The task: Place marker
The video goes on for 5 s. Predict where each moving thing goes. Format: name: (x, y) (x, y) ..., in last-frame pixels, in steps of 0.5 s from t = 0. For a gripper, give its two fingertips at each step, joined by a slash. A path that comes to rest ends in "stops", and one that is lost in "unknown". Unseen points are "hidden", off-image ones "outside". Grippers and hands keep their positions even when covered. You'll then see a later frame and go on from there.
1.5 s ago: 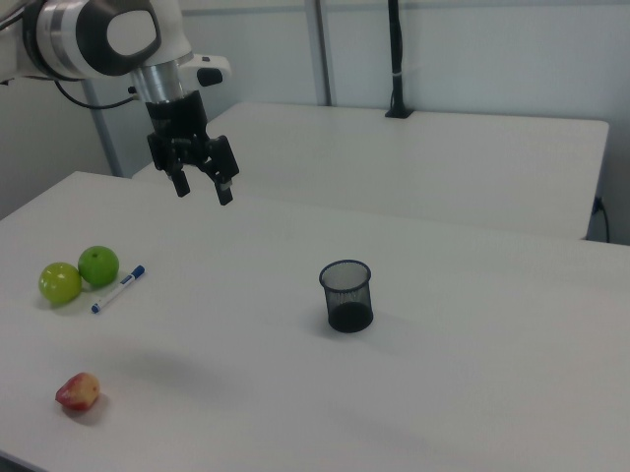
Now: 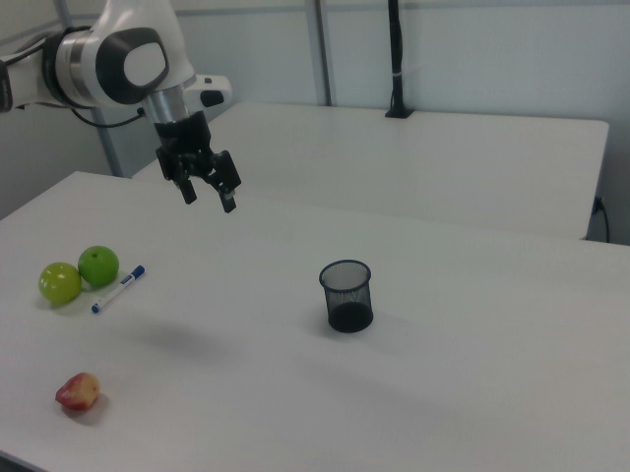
white marker with blue cap: (118, 289) (118, 289) (118, 289) (118, 289) (119, 290) (120, 291) (121, 291) (123, 287) (125, 284) (123, 254) (138, 231)
gripper: (231, 210)/(195, 202) (193, 226)/(160, 217) (161, 253)/(132, 243) (160, 275)/(132, 263) (153, 279)/(126, 268) (153, 282)/(134, 275) (150, 282)/(139, 278) (148, 281)/(142, 279) (149, 276)/(143, 274) (149, 242)/(143, 241) (153, 209)/(146, 208)

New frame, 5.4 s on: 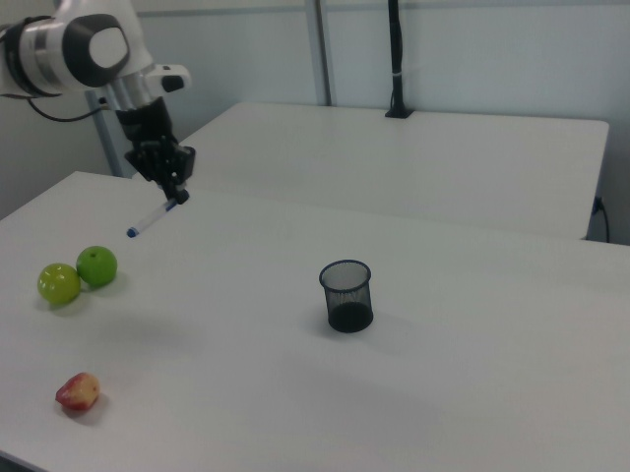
white marker with blue cap: (156, 214) (218, 217) (276, 218) (312, 214) (334, 220) (345, 237) (348, 246) (349, 254) (349, 277) (348, 284) (348, 284)
gripper: (182, 202)/(175, 201) (251, 214)/(243, 213) (303, 196)/(295, 195) (336, 189)/(328, 188) (354, 191)/(346, 191) (364, 207)/(356, 206) (368, 220)/(361, 219) (367, 228)/(360, 227) (368, 232)/(357, 230) (379, 232)/(341, 226) (377, 228)/(338, 221)

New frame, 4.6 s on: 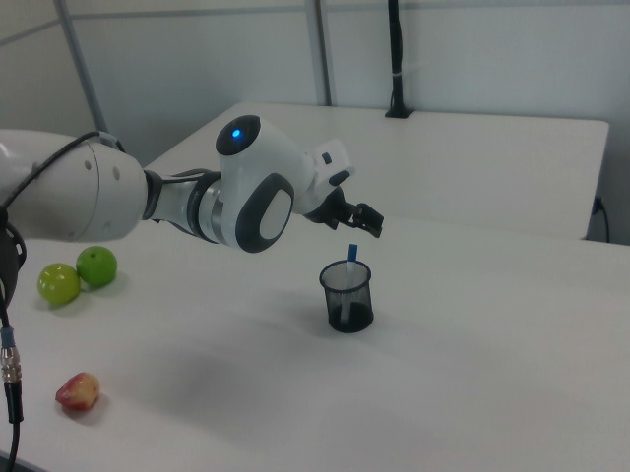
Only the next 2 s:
gripper: (379, 232)/(340, 226) (375, 223)/(336, 217) (341, 199)/(301, 196) (270, 197)/(229, 196) (212, 201)/(169, 200)

